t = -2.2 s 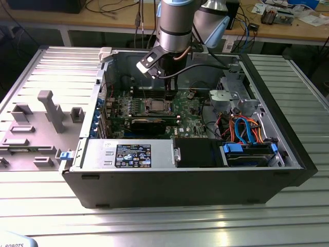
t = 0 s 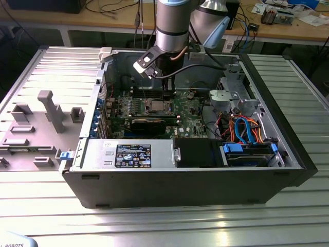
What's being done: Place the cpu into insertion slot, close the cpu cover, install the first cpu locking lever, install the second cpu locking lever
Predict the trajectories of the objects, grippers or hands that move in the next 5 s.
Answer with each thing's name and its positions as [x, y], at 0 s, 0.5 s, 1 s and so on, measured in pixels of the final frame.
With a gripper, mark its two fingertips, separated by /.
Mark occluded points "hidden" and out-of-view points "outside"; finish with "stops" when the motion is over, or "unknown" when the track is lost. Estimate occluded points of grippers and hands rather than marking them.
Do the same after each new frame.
metal cpu locking lever: [168, 105] [168, 105] [167, 105] [166, 105] [166, 105] [165, 105] [165, 105] [164, 106] [164, 106] [163, 106] [161, 107]
gripper: [166, 100]/[166, 99] [166, 100]/[166, 100] [165, 100]/[165, 100] [163, 101]/[163, 100] [162, 101]/[162, 101] [162, 101]/[162, 101] [161, 101]/[161, 101] [160, 102]/[160, 102] [159, 102]/[159, 102] [158, 103]/[158, 103] [155, 104]/[155, 104]

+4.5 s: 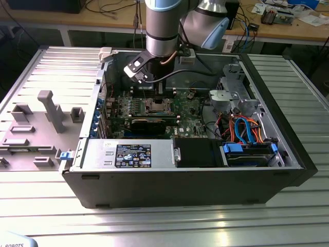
metal cpu locking lever: [163, 106] [161, 107] [160, 108] [159, 109] stops
gripper: [158, 103]/[158, 103] [155, 104]/[155, 104] [152, 104]/[152, 104] stops

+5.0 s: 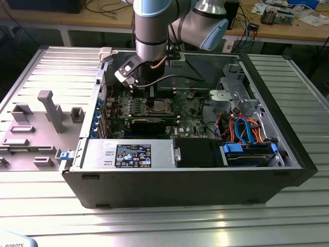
gripper: [150, 105]/[150, 105] [150, 106]/[150, 106] [149, 106]/[149, 106] [149, 106]/[149, 106] [149, 105]/[149, 105] [149, 105]/[149, 105] [149, 106]/[149, 106] [149, 105]/[148, 105] [149, 105]/[149, 105] [155, 105]/[155, 105] [158, 104]/[158, 104]

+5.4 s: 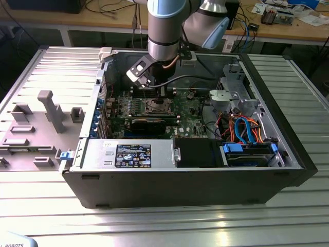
gripper: [160, 103]/[160, 103] [160, 103]/[160, 103] [160, 103]/[160, 103] [160, 103]/[160, 103] [161, 101]/[161, 101] [161, 98]/[161, 98] stops

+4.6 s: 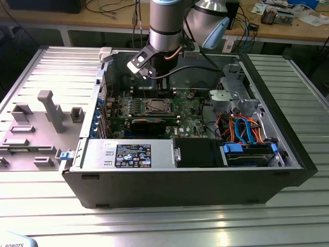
gripper: [161, 97]/[161, 97] [161, 96]/[161, 96] [161, 95]/[161, 95] [161, 94]/[161, 94] [161, 93]/[161, 93] [161, 92]/[161, 92] [161, 92]/[161, 92] [161, 92]/[161, 92] [161, 92]/[161, 91] [161, 89]/[161, 89] [162, 87]/[162, 87]

